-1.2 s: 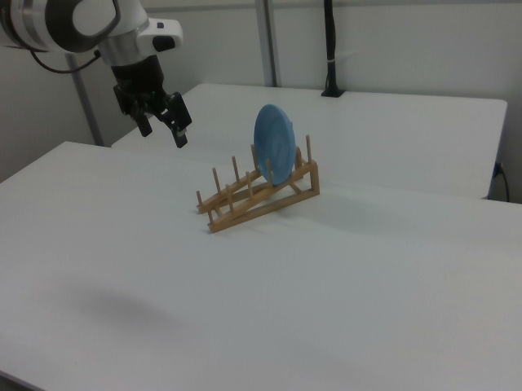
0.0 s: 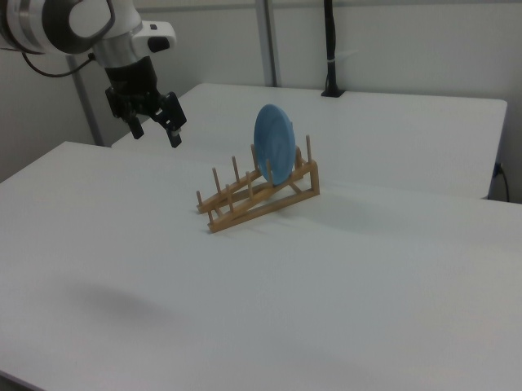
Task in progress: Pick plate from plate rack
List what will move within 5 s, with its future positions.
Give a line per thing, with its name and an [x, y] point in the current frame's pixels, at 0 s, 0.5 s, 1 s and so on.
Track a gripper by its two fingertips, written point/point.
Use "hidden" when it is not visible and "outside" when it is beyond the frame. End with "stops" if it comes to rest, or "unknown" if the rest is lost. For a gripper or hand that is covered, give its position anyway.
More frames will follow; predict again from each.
blue plate: [274, 145] [274, 145] [274, 145] [274, 145] [274, 145] [276, 141] [280, 134] [269, 131] [236, 136] [208, 156] [191, 210]
wooden plate rack: [259, 188] [259, 188] [259, 188] [259, 188] [259, 188] [261, 184] [265, 176] [267, 172] stops
gripper: [176, 144]/[142, 137] [201, 146]/[160, 145] [272, 121]/[236, 122] [301, 130]/[269, 125] [306, 147]/[280, 142] [305, 146]/[290, 143] [301, 145]/[298, 144] [301, 135]/[299, 134] [274, 124]/[272, 123] [215, 167]/[212, 165] [193, 231]/[190, 229]

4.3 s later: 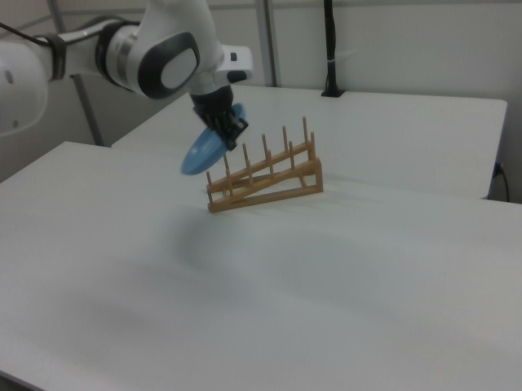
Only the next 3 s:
blue plate: [213, 139] [196, 194] [180, 248] [172, 279] [171, 284] stops
gripper: [233, 147]/[231, 146] [195, 211]/[192, 210] [202, 262]/[199, 260] [207, 290]/[205, 288] [230, 273]/[203, 259] [219, 181]/[187, 159] [179, 149]/[147, 136]

